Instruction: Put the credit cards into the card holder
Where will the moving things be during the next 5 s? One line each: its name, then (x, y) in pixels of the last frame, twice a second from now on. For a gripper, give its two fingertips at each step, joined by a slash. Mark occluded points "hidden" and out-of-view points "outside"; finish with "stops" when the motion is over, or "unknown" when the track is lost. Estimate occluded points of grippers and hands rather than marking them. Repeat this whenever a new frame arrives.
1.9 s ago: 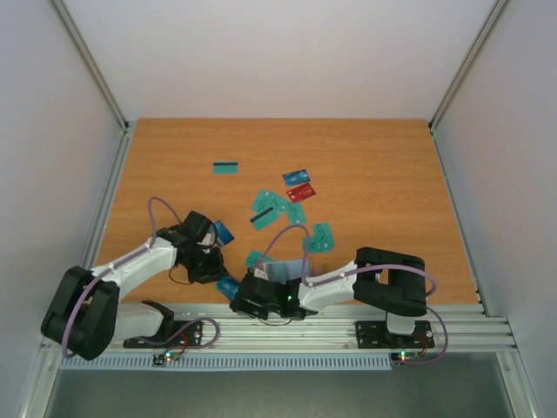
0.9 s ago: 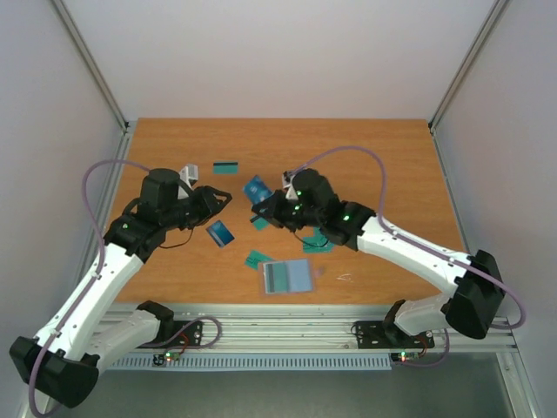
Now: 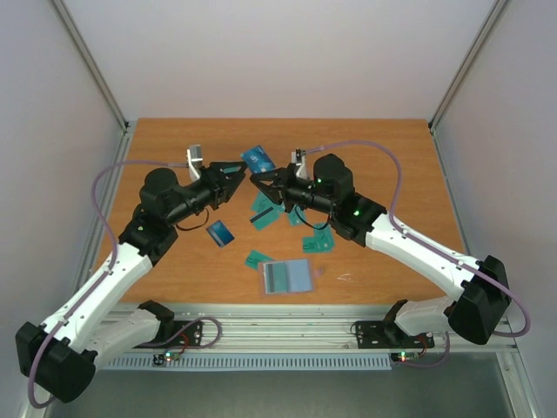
blue credit card: (258, 160) (257, 158) (257, 170) (257, 182) (264, 218) (278, 271) (278, 278) (277, 282) stops
robot's left gripper: (243, 172)/(245, 164) (249, 169)/(250, 164) (253, 169)/(253, 167) (255, 171)/(255, 171) (255, 232)/(255, 232) (273, 272)/(273, 272) (276, 279)/(276, 279) (272, 281)/(272, 281) (273, 283)/(273, 283) (274, 280)/(274, 280) (277, 279)/(277, 279)
robot's right gripper: (252, 177)/(252, 178) (251, 175)/(251, 175) (253, 180)/(253, 180) (255, 185)/(259, 195) (297, 228)/(316, 236) (320, 260)/(339, 264) (324, 269)/(342, 273) (320, 267)/(336, 272) (317, 267)/(333, 272) (317, 272)/(333, 276) (315, 274)/(330, 278)

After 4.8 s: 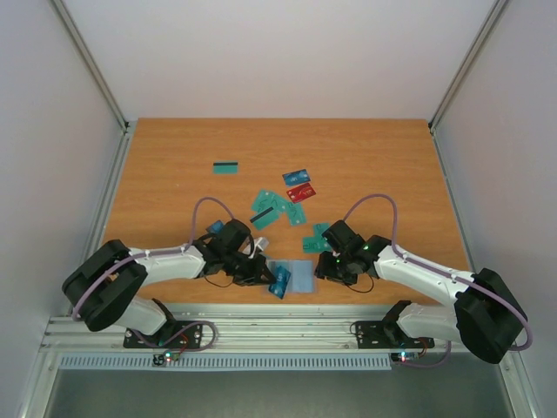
blue credit card: (280, 282) (282, 280) (284, 279) (287, 275) (290, 272) (293, 271) (295, 272) (297, 274) (297, 276) (296, 276) (293, 277)
robot's left gripper: (275, 281)/(275, 281) (277, 279)/(277, 279) (278, 278)/(278, 278) (282, 275)/(282, 275) (286, 271)/(286, 271) (289, 271)/(289, 271) (291, 274)/(291, 274) (291, 275)/(291, 275) (292, 276)/(292, 276) (291, 277)/(292, 277) (286, 282)/(293, 280)
robot's right gripper: (316, 273)/(331, 277) (315, 276)/(328, 279) (314, 275)/(324, 277) (314, 276)/(323, 277) (315, 276)/(320, 278) (316, 278)/(319, 279) (315, 278)/(318, 279) (314, 279)/(316, 279) (313, 279)/(315, 279) (310, 278)/(312, 279) (308, 277)/(310, 278)

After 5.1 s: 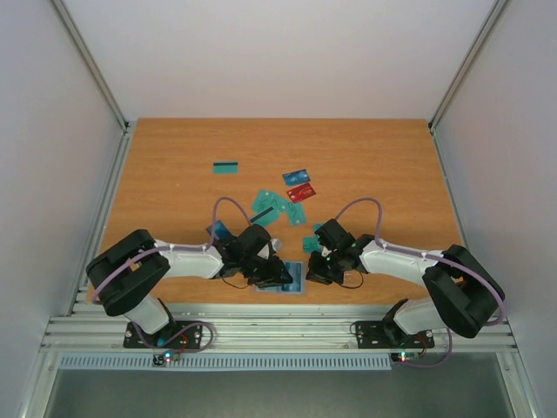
blue credit card: (292, 277) (290, 278) (290, 278) (290, 278) (290, 278) (292, 278) (292, 278) (291, 277) (285, 276) (265, 273) (243, 267)
translucent card holder: (280, 276) (278, 277) (278, 277) (278, 277) (278, 277) (280, 277) (281, 277) (281, 277) (282, 277) (272, 273) (255, 268)
robot's left gripper: (284, 283)/(292, 281) (270, 285)/(285, 284) (268, 272)/(277, 273) (274, 278)/(276, 278) (279, 279)/(280, 279) (282, 281)/(283, 281) (284, 281)/(284, 281) (284, 280)/(284, 280) (283, 275)/(283, 275) (260, 275)/(260, 275) (225, 279)/(226, 279)
robot's right gripper: (307, 277)/(310, 278) (305, 276)/(310, 278) (305, 267)/(324, 271) (292, 269)/(307, 273) (289, 272)/(300, 276) (291, 276)/(303, 280) (292, 276)/(301, 279) (292, 276)/(297, 278) (285, 270)/(290, 272) (274, 271)/(279, 272) (246, 263)/(254, 266)

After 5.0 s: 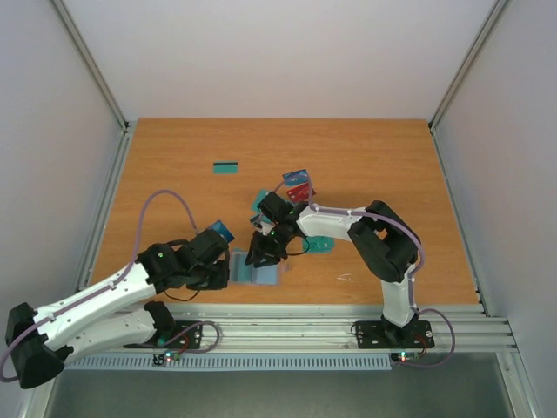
teal credit card: (316, 244) (316, 244) (316, 244) (316, 244) (316, 244) (316, 244) (316, 244) (316, 244) (317, 245) (321, 248) (328, 267)
teal credit card: (324, 235) (324, 235) hidden hidden (324, 235) (324, 235) (324, 235) (324, 235) (324, 236) (327, 241) (334, 260)
robot's left gripper: (225, 279)/(226, 279) (217, 278)/(219, 277) (241, 264)/(243, 264) (271, 234)/(278, 236) (268, 218)/(290, 220) (266, 224)/(286, 223) (280, 229)/(294, 228) (298, 229)/(309, 227) (284, 232)/(295, 231) (270, 237)/(282, 237) (258, 244)/(270, 243)
robot's right gripper: (246, 263)/(255, 266) (237, 251)/(249, 253) (273, 244)/(286, 246) (309, 237)/(325, 241) (330, 228)/(349, 234) (326, 225)/(355, 230) (321, 233)/(346, 235) (322, 227)/(341, 233) (310, 233)/(335, 231) (318, 241)/(334, 238) (324, 255)/(340, 254)

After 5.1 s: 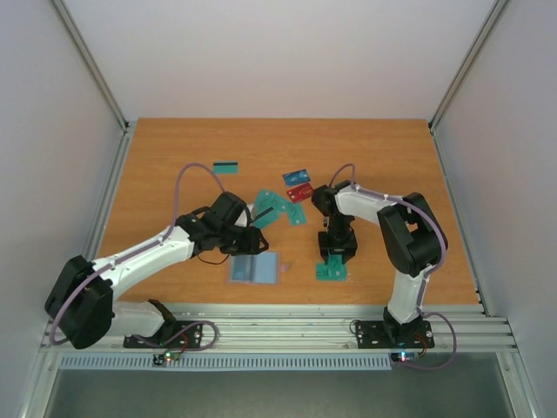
teal credit card: (330, 272) (327, 293) (325, 296) (325, 296) (325, 296) (323, 296) (323, 296) (323, 296) (322, 297) (314, 299) (301, 300)
teal credit card: (336, 266) (333, 287) (333, 291) (333, 291) (333, 291) (333, 291) (333, 291) (333, 291) (333, 291) (328, 293) (318, 292)
robot's left gripper: (255, 246)/(267, 246) (254, 260)/(266, 260) (266, 265)/(278, 266) (298, 269)/(309, 271) (296, 275)/(307, 278) (283, 277)/(294, 279) (276, 276)/(288, 278) (279, 275)/(291, 278) (279, 275)/(291, 277) (279, 275)/(291, 278) (274, 279)/(285, 282)
robot's right gripper: (326, 264)/(342, 263) (315, 298)/(332, 295) (308, 284)/(329, 280) (338, 290)/(357, 294) (338, 288)/(356, 288) (333, 290)/(351, 287) (323, 287)/(340, 285) (320, 288)/(338, 287) (317, 292)/(335, 292) (307, 294)/(324, 296) (291, 290)/(308, 292)

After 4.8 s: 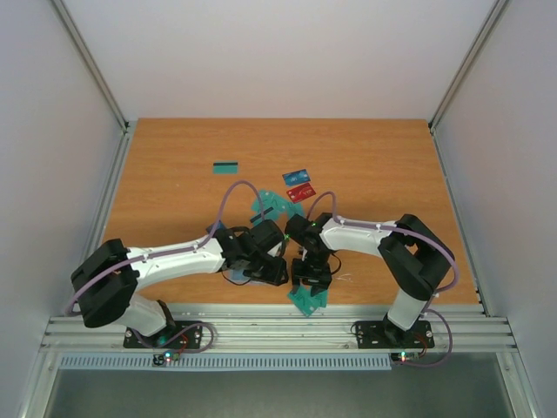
teal credit card: (302, 300) (300, 298) (300, 296) (303, 294) (304, 293) (304, 294) (304, 296) (304, 291) (303, 284) (300, 241) (299, 196)
robot's left gripper: (276, 277)/(287, 280) (276, 281)/(288, 284) (284, 278)/(295, 281) (285, 281)/(296, 284) (292, 278)/(303, 281) (293, 282)/(303, 285) (297, 283)/(307, 285) (298, 282)/(308, 284) (293, 279)/(304, 281) (272, 236)/(284, 235) (267, 208)/(276, 202)
robot's right gripper: (294, 292)/(311, 294) (294, 282)/(311, 283) (301, 280)/(318, 283) (305, 274)/(323, 277) (311, 300)/(327, 307) (306, 301)/(321, 310) (306, 304)/(315, 309) (312, 303)/(316, 306) (303, 288)/(304, 289) (303, 259)/(304, 259) (301, 207)/(301, 208)

